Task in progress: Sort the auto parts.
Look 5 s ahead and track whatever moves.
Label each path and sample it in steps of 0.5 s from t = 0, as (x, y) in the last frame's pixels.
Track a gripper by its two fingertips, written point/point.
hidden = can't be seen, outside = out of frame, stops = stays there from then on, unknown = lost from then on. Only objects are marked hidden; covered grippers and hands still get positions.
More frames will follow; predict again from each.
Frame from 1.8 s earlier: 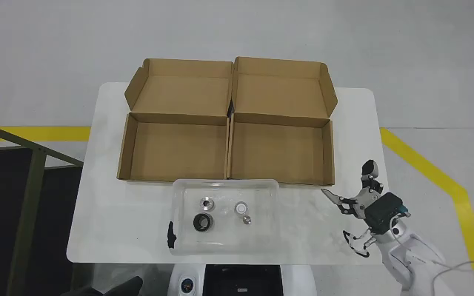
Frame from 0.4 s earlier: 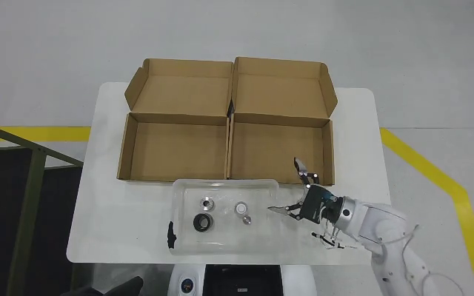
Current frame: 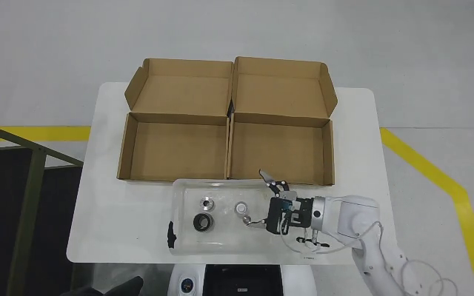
small white bottle: (241, 208) (241, 208) (241, 208) (241, 207) (240, 204) (240, 192) (246, 169) (252, 147) (252, 133) stops
robot's right gripper: (248, 228)/(258, 173) (238, 240)/(240, 185) (239, 237)/(241, 190) (237, 220)/(238, 195) (234, 211)/(236, 196) (231, 202)/(234, 185) (241, 177)/(248, 158) (248, 155)/(256, 138) (246, 135)/(254, 121) (246, 133)/(254, 123) (243, 134)/(251, 123)

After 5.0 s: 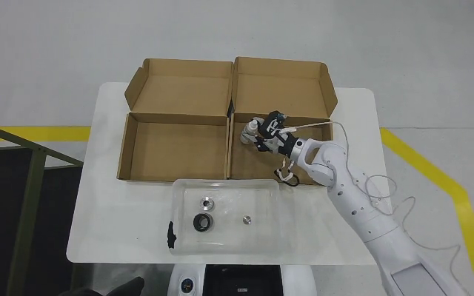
tan and metal sensor plug: (247, 220) (247, 220) (247, 220) (247, 220) hidden hidden (247, 220) (244, 219) (239, 218) (231, 205) (238, 182)
robot's right gripper: (243, 134)/(251, 123) (237, 149)/(258, 113) (234, 177)/(250, 125) (234, 219)/(241, 164) (240, 236)/(241, 183) (244, 242)/(242, 192) (248, 242)/(243, 198) (245, 228)/(243, 215) (235, 220)/(235, 214) (225, 207)/(225, 200) (229, 186)/(230, 179)

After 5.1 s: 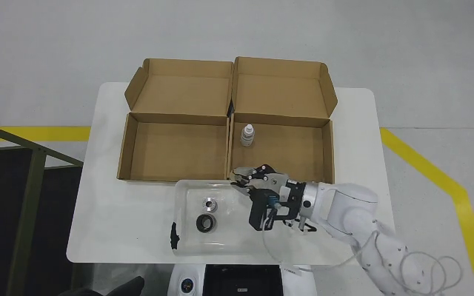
tan and metal sensor plug: (240, 178) (253, 160) (260, 154) (266, 148) hidden hidden hidden hidden (276, 154) stops
robot's right gripper: (232, 180)/(233, 173) (246, 162)/(249, 155) (253, 154)/(256, 148) (257, 150)/(258, 144) (259, 148)/(261, 143) (259, 151)/(262, 138) (257, 152)/(262, 132) (248, 171)/(252, 147) (225, 205)/(225, 178) (215, 214)/(214, 189) (214, 213)/(213, 191)

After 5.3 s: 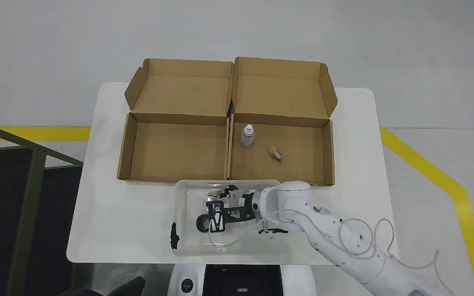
silver metal nut: (210, 204) hidden hidden hidden (195, 203) (196, 181) (200, 160) (201, 144) hidden hidden hidden
robot's right gripper: (213, 213)/(212, 192) (209, 215)/(208, 194) (207, 213)/(206, 193) (203, 211)/(202, 197) (193, 210)/(192, 194) (192, 189)/(194, 172) (195, 168)/(198, 151) (194, 150)/(198, 134) (200, 136)/(204, 122) (201, 139)/(204, 126) (203, 143)/(205, 130)

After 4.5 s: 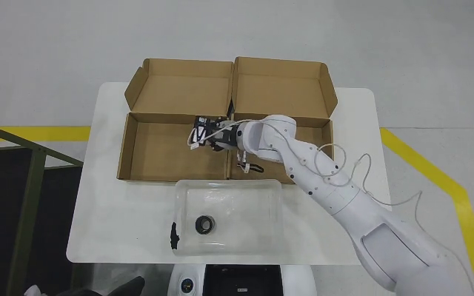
robot's right gripper: (201, 139)/(204, 126) (203, 143)/(205, 130) (204, 144)/(205, 131) (204, 147)/(206, 130) (183, 152)/(184, 131) (176, 189)/(176, 164) (188, 223)/(186, 197) (197, 237)/(195, 210) (205, 242)/(201, 206) (204, 243)/(200, 205) (197, 234)/(194, 214)

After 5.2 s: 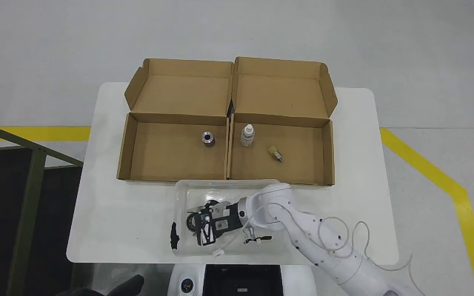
black ring bearing: (196, 221) (194, 211) (192, 198) (193, 178) (195, 163) (196, 156) (198, 152) (201, 154) (205, 156) (205, 156) hidden
robot's right gripper: (194, 233)/(191, 213) (191, 223)/(190, 201) (189, 211)/(188, 187) (192, 191)/(193, 165) (188, 172)/(191, 148) (189, 160)/(193, 138) (193, 163)/(196, 144) (197, 164)/(199, 147) (199, 167)/(201, 149) (199, 173)/(202, 142) (188, 166)/(191, 133)

